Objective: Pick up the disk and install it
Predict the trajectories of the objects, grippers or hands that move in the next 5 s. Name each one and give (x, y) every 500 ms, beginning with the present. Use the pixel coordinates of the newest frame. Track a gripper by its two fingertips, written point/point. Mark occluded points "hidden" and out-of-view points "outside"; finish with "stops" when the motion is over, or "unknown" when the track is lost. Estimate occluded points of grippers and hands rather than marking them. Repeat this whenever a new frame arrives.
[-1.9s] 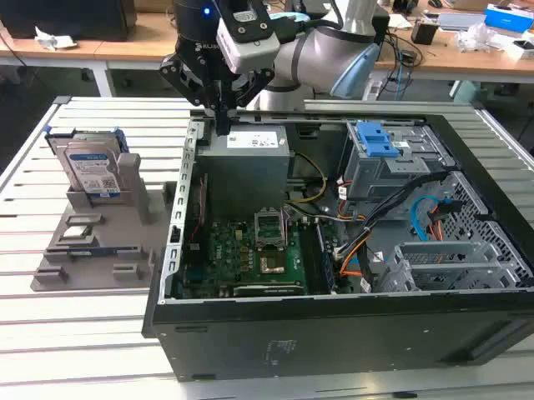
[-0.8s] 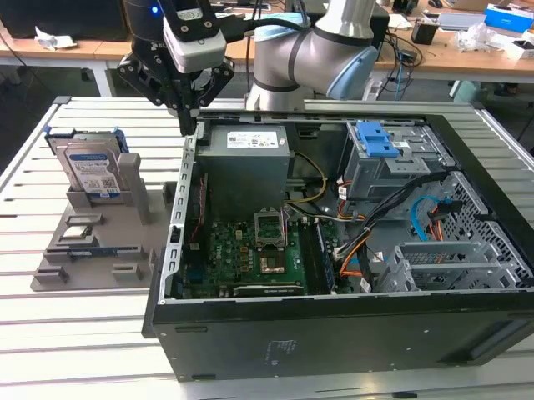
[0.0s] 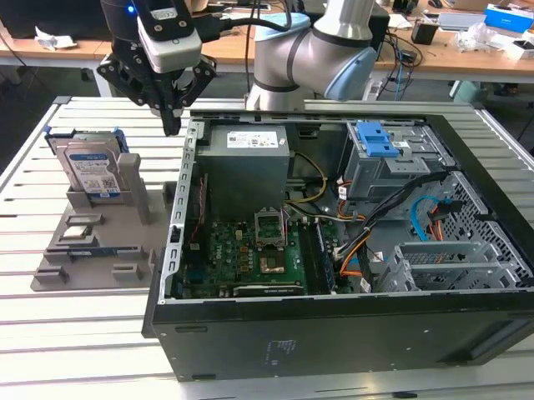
black two-finger robot gripper: (168, 135)/(175, 134) (160, 135)/(168, 134) (153, 135)/(160, 134) (146, 135)/(153, 134) (141, 135)/(149, 134) (136, 135)/(144, 134) (131, 135)/(139, 134) (127, 135)/(134, 134) (121, 135)/(128, 134) (114, 135)/(122, 134) (108, 135)/(116, 134)

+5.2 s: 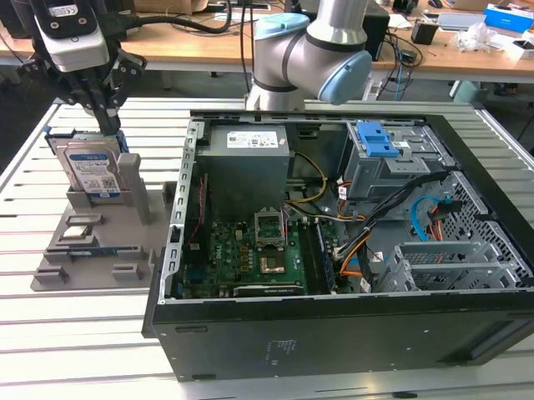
black two-finger robot gripper: (106, 135)/(113, 134) (100, 135)/(108, 134) (94, 135)/(102, 134) (89, 135)/(96, 134) (82, 135)/(90, 134) (76, 135)/(84, 134) (71, 135)/(79, 134) (65, 135)/(73, 134) (60, 135)/(68, 134) (56, 135)/(63, 134) (51, 135)/(59, 134)

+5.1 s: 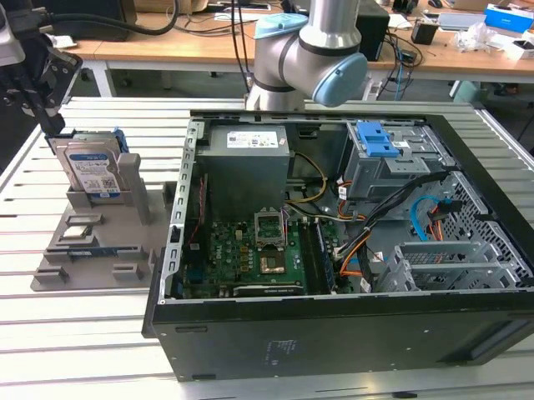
black two-finger robot gripper: (50, 135)/(58, 134) (44, 135)/(52, 134) (39, 135)/(46, 134) (36, 133)/(43, 132) (34, 129)/(42, 128) (31, 125)/(38, 124) (27, 121)/(35, 120) stops

